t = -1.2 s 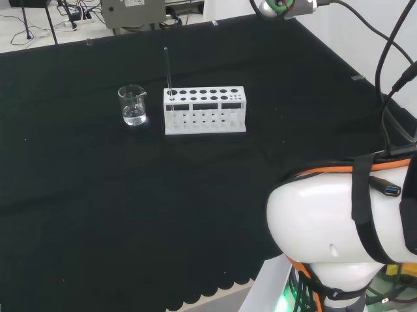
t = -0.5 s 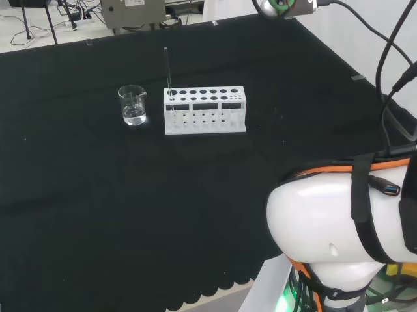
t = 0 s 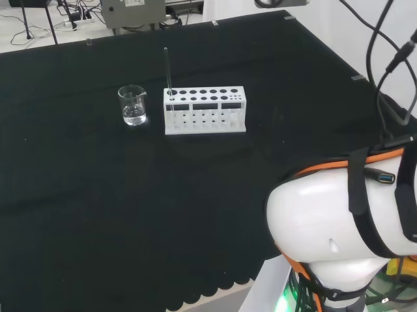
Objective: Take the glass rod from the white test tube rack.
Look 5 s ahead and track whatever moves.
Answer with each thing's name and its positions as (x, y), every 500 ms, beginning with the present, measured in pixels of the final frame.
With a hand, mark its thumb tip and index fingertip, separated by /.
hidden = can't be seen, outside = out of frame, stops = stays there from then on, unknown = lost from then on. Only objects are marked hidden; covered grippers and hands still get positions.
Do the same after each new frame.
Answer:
white robot hand: outside outside outside outside outside (150, 11)/(156, 0) (153, 18)/(158, 0) (154, 27)/(157, 3) (156, 38)/(159, 16) (155, 48)/(158, 29) (158, 55)/(160, 39)

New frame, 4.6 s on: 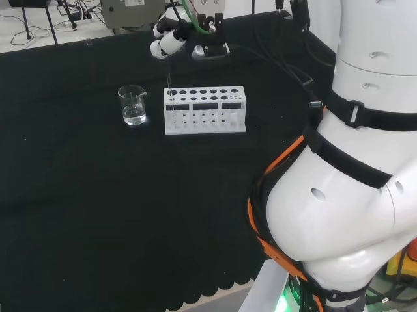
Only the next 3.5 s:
clear glass rod: (170, 87) (170, 87) (170, 87) (170, 87) (170, 87) (169, 88) (169, 82) (169, 67)
white robot hand: (155, 50)/(158, 32) (158, 56)/(161, 41) (162, 59)/(164, 48) (163, 60)/(165, 51) (161, 60)/(163, 52) (159, 61)/(161, 53) (158, 56)/(161, 48) (160, 42)/(162, 33)

